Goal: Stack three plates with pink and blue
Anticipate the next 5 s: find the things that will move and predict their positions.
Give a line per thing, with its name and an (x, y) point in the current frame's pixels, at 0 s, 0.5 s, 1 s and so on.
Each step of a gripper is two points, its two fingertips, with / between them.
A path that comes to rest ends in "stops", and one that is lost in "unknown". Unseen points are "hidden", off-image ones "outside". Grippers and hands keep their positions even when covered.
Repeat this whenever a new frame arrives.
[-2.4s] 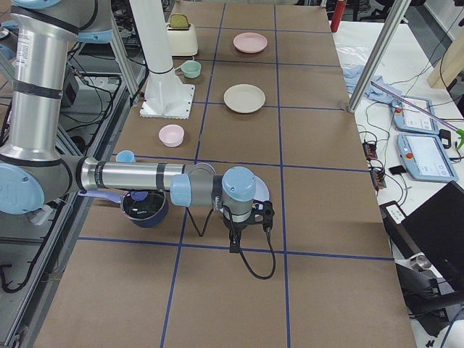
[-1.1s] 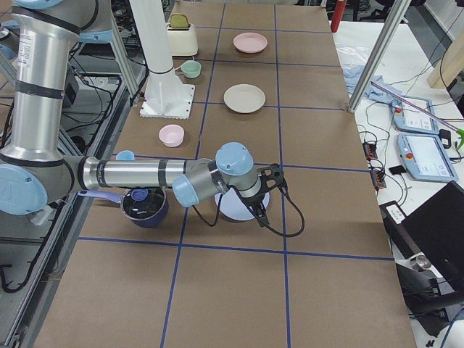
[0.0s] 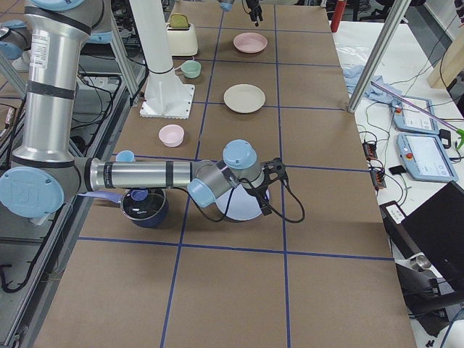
pink plate: (250, 43) (249, 44) (247, 44) (247, 47) (252, 57) (255, 69) (248, 88) (246, 92) (245, 95) stops
light blue plate: (242, 196) (242, 196) (242, 196) (242, 196) (242, 196) (242, 196) (242, 196) (242, 196) (242, 196) (243, 193) (245, 187)
robot's left gripper: (262, 25)/(258, 30) (257, 34)/(253, 39) (255, 39)/(252, 42) (252, 40)/(252, 41) (261, 38)/(261, 39) (258, 62)/(258, 62) (251, 79)/(251, 79) (254, 73)/(252, 77) (269, 41)/(262, 47) (272, 31)/(265, 37) (272, 30)/(265, 37)
robot's right gripper: (261, 189)/(269, 211) (261, 189)/(268, 211) (260, 190)/(267, 211) (260, 190)/(268, 211) (260, 189)/(268, 210) (260, 189)/(268, 210) (260, 189)/(268, 210) (259, 190)/(266, 211) (253, 197)/(256, 217) (242, 208)/(244, 228) (241, 217)/(242, 220)

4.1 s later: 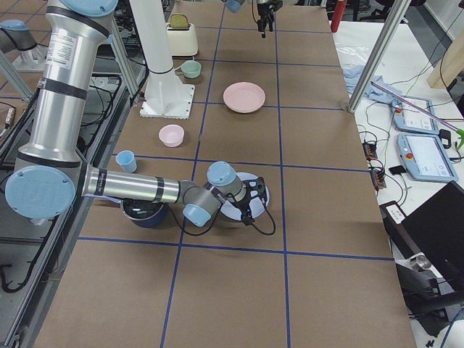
light blue plate: (242, 196) (244, 191) (245, 186) (255, 163) (259, 126) (262, 94) (255, 95) (249, 95) (244, 96) stops
robot's left gripper: (271, 35)/(264, 41) (272, 30)/(265, 37) (272, 31)/(265, 37) (272, 30)/(265, 37) (272, 30)/(265, 36) (272, 30)/(265, 36) (272, 30)/(265, 36) (272, 30)/(265, 36) (272, 24)/(266, 31) (270, 12)/(267, 19) outside/(261, 2)
robot's right gripper: (250, 201)/(253, 221) (241, 212)/(243, 227) (242, 214)/(242, 215) (261, 181)/(261, 182) (269, 135)/(269, 136) (258, 107)/(258, 108) (246, 105)/(246, 106) (245, 102)/(244, 110) (264, 99)/(265, 113) (281, 138)/(291, 153) (252, 197)/(261, 218)

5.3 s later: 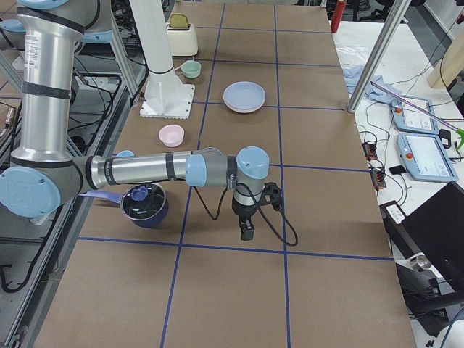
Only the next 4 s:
robot's right gripper: (238, 214)/(244, 237) (232, 219)/(236, 244) (233, 220)/(237, 244) stops

